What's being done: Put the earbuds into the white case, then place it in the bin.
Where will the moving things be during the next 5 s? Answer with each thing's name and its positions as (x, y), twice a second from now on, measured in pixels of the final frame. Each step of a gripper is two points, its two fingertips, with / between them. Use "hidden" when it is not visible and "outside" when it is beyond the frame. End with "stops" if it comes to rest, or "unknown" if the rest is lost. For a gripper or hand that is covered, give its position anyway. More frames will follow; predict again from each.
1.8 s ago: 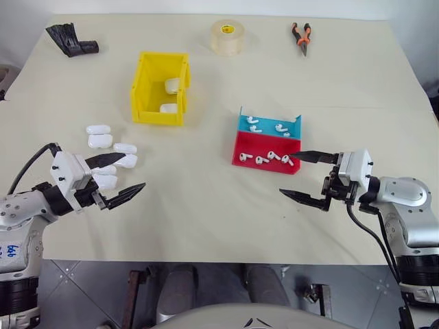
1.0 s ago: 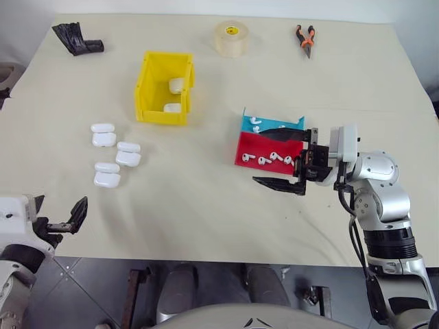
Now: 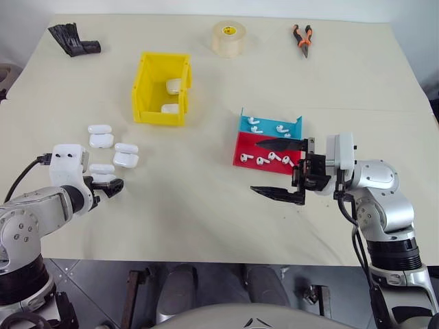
white earbud charging case: (102, 176) (102, 181) (133, 178) (205, 170) (246, 175) (243, 185) (243, 188) (244, 185) (244, 184) (241, 183) (236, 175)
white earbud: (287, 161) (287, 161) (290, 162) (294, 163) (291, 161) (296, 162) hidden hidden hidden (296, 150) (286, 138)
white earbud: (281, 129) (280, 129) (284, 130) (289, 131) (286, 129) (290, 129) (292, 129) (292, 128) (291, 128) (292, 127) hidden
left gripper: (88, 180)/(123, 182) (87, 186)/(119, 186) (121, 178)/(147, 188) (199, 159)/(215, 187) (242, 160)/(254, 195) (239, 171)/(252, 206) (238, 173)/(253, 209) (238, 171)/(254, 207) (238, 170)/(254, 205) (235, 169)/(250, 204) (232, 163)/(245, 197)
right gripper: (255, 143)/(250, 187) (256, 141)/(249, 184) (268, 142)/(259, 183) (308, 151)/(295, 187) (332, 157)/(317, 189) (309, 152)/(297, 177) (299, 152)/(290, 170) (295, 154)/(292, 167) (293, 156)/(292, 164) (294, 151)/(292, 157) (287, 133)/(282, 141)

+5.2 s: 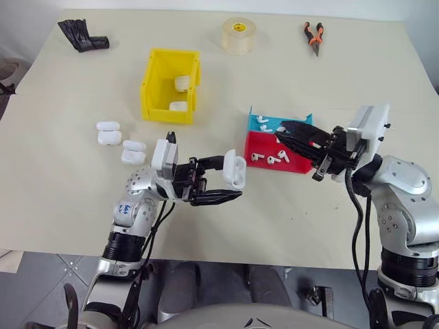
white earbud charging case: (235, 170) (236, 160) (238, 152) (239, 150) (238, 156) (234, 165) (232, 174) (241, 175) stops
white earbud: (280, 130) (254, 128) (246, 131) (247, 137) (245, 147) (240, 158) (235, 168) (244, 169) stops
white earbud: hidden (291, 127) (288, 126) (288, 126) (288, 126) (287, 126) (285, 126) (287, 126) (282, 126) (279, 127) (278, 127)
left gripper: (231, 160)/(243, 193) (232, 152)/(243, 183) (234, 146)/(246, 177) (235, 145)/(247, 175) (235, 149)/(246, 181) (231, 156)/(242, 188) (229, 163)/(239, 194) (237, 165)/(249, 195) stops
right gripper: (281, 123)/(275, 133) (256, 119)/(248, 131) (248, 122)/(239, 134) (249, 128)/(240, 139) (255, 131)/(242, 151) (290, 127)/(271, 159) (322, 122)/(304, 155) (293, 96)/(283, 125) (288, 105)/(281, 131) (282, 116)/(278, 133) (278, 122)/(275, 131)

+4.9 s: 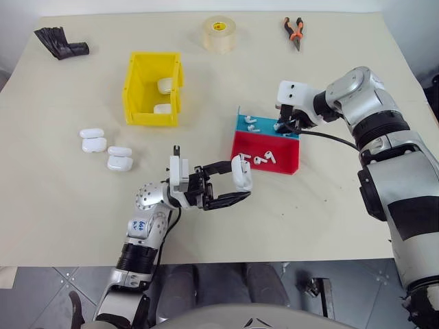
white earbud charging case: (241, 174) (241, 174) (241, 174) (237, 158) (238, 153) (240, 149) (241, 146) (230, 145) (232, 160) (234, 163) (206, 124)
white earbud: (244, 167) (244, 167) (244, 167) (240, 152) (241, 146) (244, 142) (245, 139) (234, 139) hidden hidden hidden
white earbud: (279, 127) (278, 127) (274, 119) (280, 117) (269, 125) (254, 141) (247, 150) (236, 152) hidden hidden hidden
left gripper: (237, 164)/(251, 193) (237, 164)/(251, 193) (237, 164)/(250, 193) (232, 151)/(247, 179) (233, 146)/(249, 174) (236, 142)/(251, 170) (236, 140)/(252, 167) (225, 136)/(237, 164) (227, 147)/(236, 175) (230, 151)/(239, 178) (196, 119)/(217, 136)
right gripper: (279, 121)/(276, 131) (277, 123)/(274, 130) (274, 114)/(272, 123) (280, 113)/(275, 121) (270, 121)/(265, 130) (256, 136)/(250, 145) (250, 151)/(242, 164) (265, 157)/(260, 169) (238, 151)/(236, 157) (242, 154)/(241, 158) (293, 141)/(281, 158)

